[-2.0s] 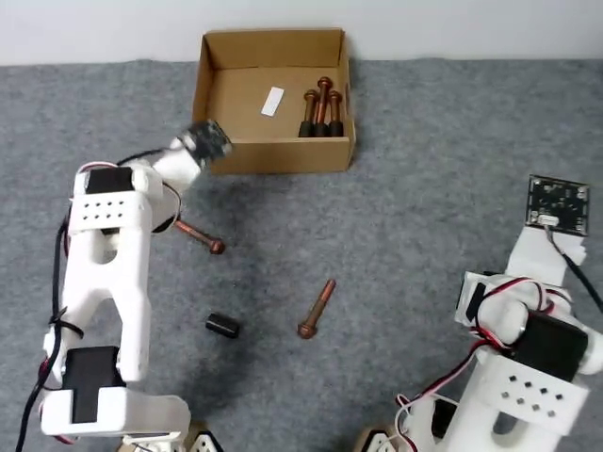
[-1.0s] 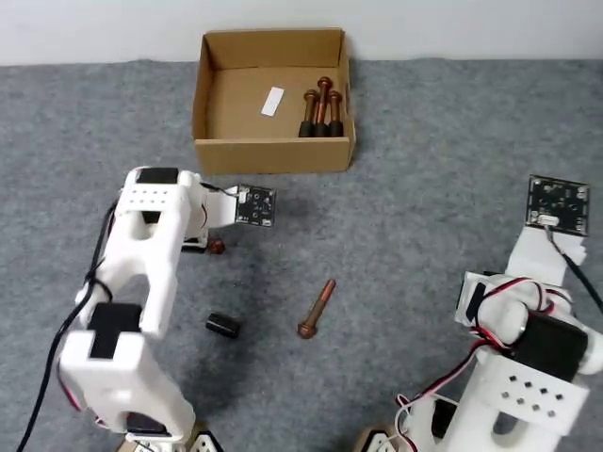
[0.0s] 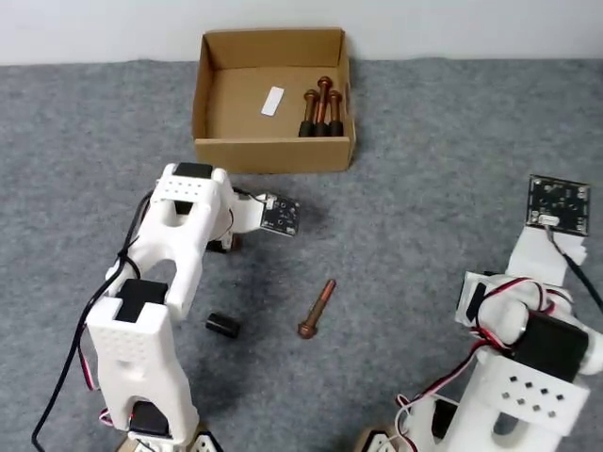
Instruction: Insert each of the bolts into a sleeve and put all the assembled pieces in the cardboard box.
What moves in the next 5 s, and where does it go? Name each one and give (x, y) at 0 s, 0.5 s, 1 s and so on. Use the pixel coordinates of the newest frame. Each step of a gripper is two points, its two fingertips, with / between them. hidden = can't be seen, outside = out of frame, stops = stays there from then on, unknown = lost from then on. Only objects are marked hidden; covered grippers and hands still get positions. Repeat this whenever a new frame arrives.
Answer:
copper bolt: (214, 234) (230, 221) (238, 212) (230, 235) (226, 233) (225, 230) (237, 229) (249, 227) (260, 229) (269, 242) (282, 252)
black sleeve: hidden hidden hidden (462, 286) (389, 277) (327, 270) (314, 268) (301, 266) (290, 263) (282, 256) (283, 250)
left gripper: (221, 231)/(217, 241) (236, 217)/(235, 226) (234, 202)/(245, 208) (217, 219)/(234, 222) (206, 214)/(224, 214) (200, 209)/(219, 207) (211, 207)/(231, 204) (222, 204)/(243, 201) (234, 207)/(257, 205) (247, 229)/(281, 239) (247, 245)/(286, 263)
right gripper: (481, 285)/(499, 289) (480, 287)/(499, 290) (474, 292)/(494, 296) (445, 289)/(470, 292) (374, 281)/(398, 279) (314, 275)/(337, 267) (301, 273)/(324, 262) (289, 272)/(310, 256) (278, 270)/(298, 251) (276, 267)/(295, 247) (280, 263)/(298, 244)

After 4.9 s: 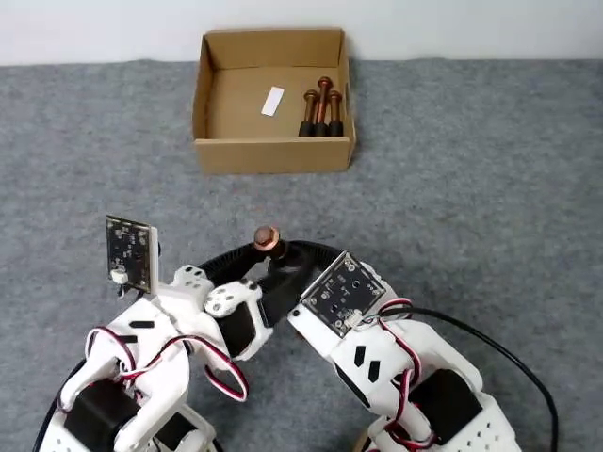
copper bolt: (276, 253) (308, 249) (340, 244) (344, 186) hidden hidden hidden (230, 105) (225, 101) stops
black sleeve: (276, 250) (309, 247) (341, 243) (345, 183) hidden hidden hidden (224, 108) (220, 105) stops
left gripper: (258, 247)/(300, 266) (205, 238)/(233, 250) (151, 229)/(167, 234) (144, 256)/(154, 259) (153, 274)/(162, 278) (151, 272)/(161, 276) (151, 272)/(161, 276) (151, 272)/(161, 276) (141, 273)/(151, 277) (131, 275)/(141, 278) (129, 276)/(139, 279)
right gripper: (274, 265)/(292, 245) (301, 256)/(323, 242) (328, 247)/(353, 239) (331, 190)/(355, 183) (314, 138)/(335, 130) (295, 111)/(312, 103) (290, 119)/(316, 103) (303, 121)/(329, 108) (303, 135)/(327, 123) (310, 199)/(326, 189) (316, 274)/(322, 264)

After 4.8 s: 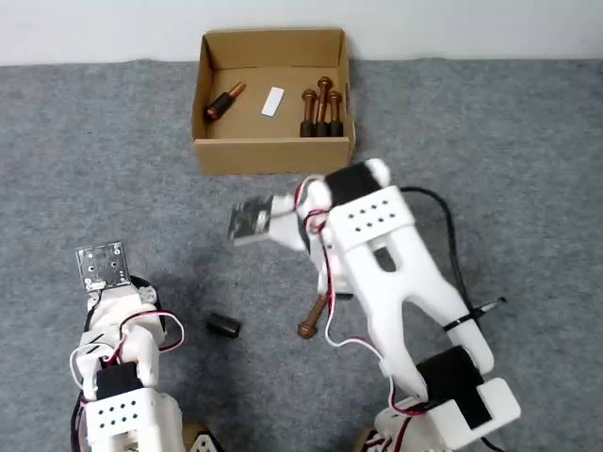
copper bolt: (317, 309) (317, 309) (317, 309) (317, 311) (317, 313) hidden hidden hidden (314, 293) stops
left gripper: (129, 276)/(139, 279) (129, 276)/(139, 279) (129, 276)/(139, 279) (129, 276)/(139, 279) (129, 276)/(139, 279) (126, 275)/(137, 278) (108, 276)/(118, 278) (64, 291)/(75, 291) (32, 318)/(41, 316) stops
right gripper: (315, 265)/(326, 256) (318, 289)/(316, 277) (321, 313)/(306, 297) (320, 319)/(306, 305) (318, 322)/(308, 310) (310, 310)/(305, 298) (291, 295)/(289, 280) (242, 306)/(239, 288) (217, 335)/(226, 312) (218, 337)/(226, 313) (211, 328)/(219, 307)

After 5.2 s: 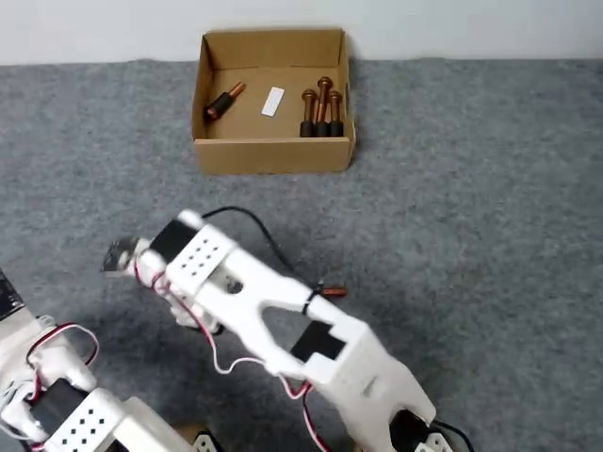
copper bolt: (314, 293) (314, 293) (314, 293) (314, 293) (314, 293) (314, 293) (315, 291) (317, 290) (301, 265) (270, 241) (229, 221)
left gripper: (31, 318)/(41, 316) (85, 282)/(96, 282) (156, 262)/(166, 264) (216, 265)/(222, 275) (273, 271)/(272, 294) (302, 280)/(297, 312) (308, 282)/(301, 310) (311, 285)/(306, 304) (301, 260)/(300, 276) (266, 243)/(276, 250) (233, 225)/(233, 236)
right gripper: (208, 324)/(216, 305) (268, 262)/(279, 247) (368, 247)/(386, 241) (448, 257)/(467, 259) (471, 263)/(490, 267) stops

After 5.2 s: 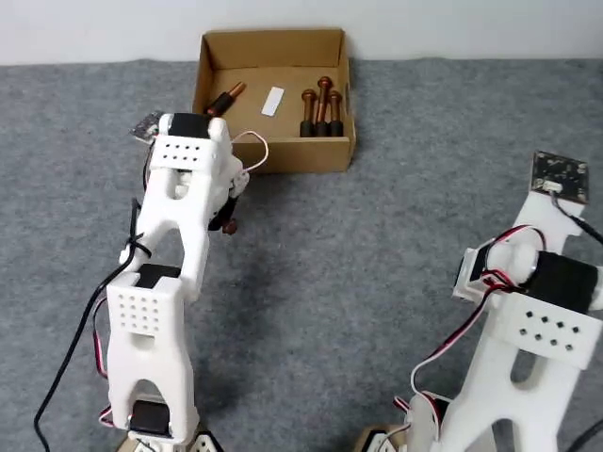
copper bolt: (212, 212) (215, 215) (219, 219) (222, 222) (222, 222) (222, 222) (225, 221) (239, 204) (258, 205) (261, 234) (242, 259)
black sleeve: hidden hidden hidden hidden hidden hidden hidden hidden (479, 261) (458, 270) (416, 270)
left gripper: (223, 213)/(214, 229) (214, 206)/(205, 223) (204, 200)/(196, 216) (195, 193)/(187, 210) (212, 204)/(204, 223) (228, 215)/(222, 235) (236, 219)/(231, 235) (247, 202)/(243, 214) (259, 199)/(264, 207) (254, 222)/(269, 228) (231, 237)/(250, 240)
right gripper: (474, 263)/(493, 267) (474, 262)/(493, 267) (475, 261)/(493, 266) (475, 261)/(494, 266) (475, 261)/(494, 266) (475, 261)/(494, 266) (474, 263)/(493, 267) (474, 262)/(493, 267) (470, 264)/(491, 267) (442, 276)/(468, 279) (399, 274)/(426, 279)

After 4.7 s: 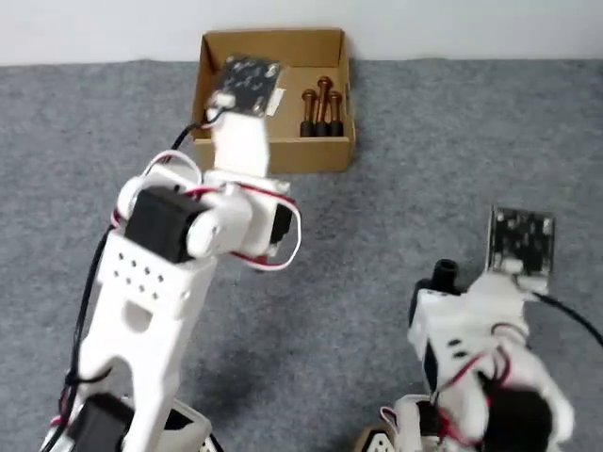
copper bolt: (258, 249) (232, 266) (212, 248) (235, 257) (248, 261) (256, 262) (275, 287) (283, 298) (312, 275) (338, 203) (328, 114)
black sleeve: (444, 276) (398, 266) (325, 284) (292, 286) (283, 290) (278, 296) (281, 298) (282, 297) (311, 276) (338, 204) (328, 115)
left gripper: (249, 234)/(266, 239) (219, 238)/(239, 241) (190, 230)/(213, 228) (210, 239)/(236, 236) (224, 242)/(249, 240) (233, 242)/(257, 240) (256, 271)/(294, 285) (246, 272)/(296, 294) (193, 249)/(215, 257) (169, 252)/(178, 255) (171, 266)/(180, 268)
right gripper: (426, 282)/(453, 286) (381, 268)/(408, 274) (311, 292)/(335, 287) (280, 297)/(302, 283) (272, 300)/(293, 283) (267, 304)/(287, 284) (273, 305)/(290, 280) (276, 305)/(291, 279) (301, 277)/(323, 261) (323, 207)/(351, 198) (316, 123)/(340, 114)

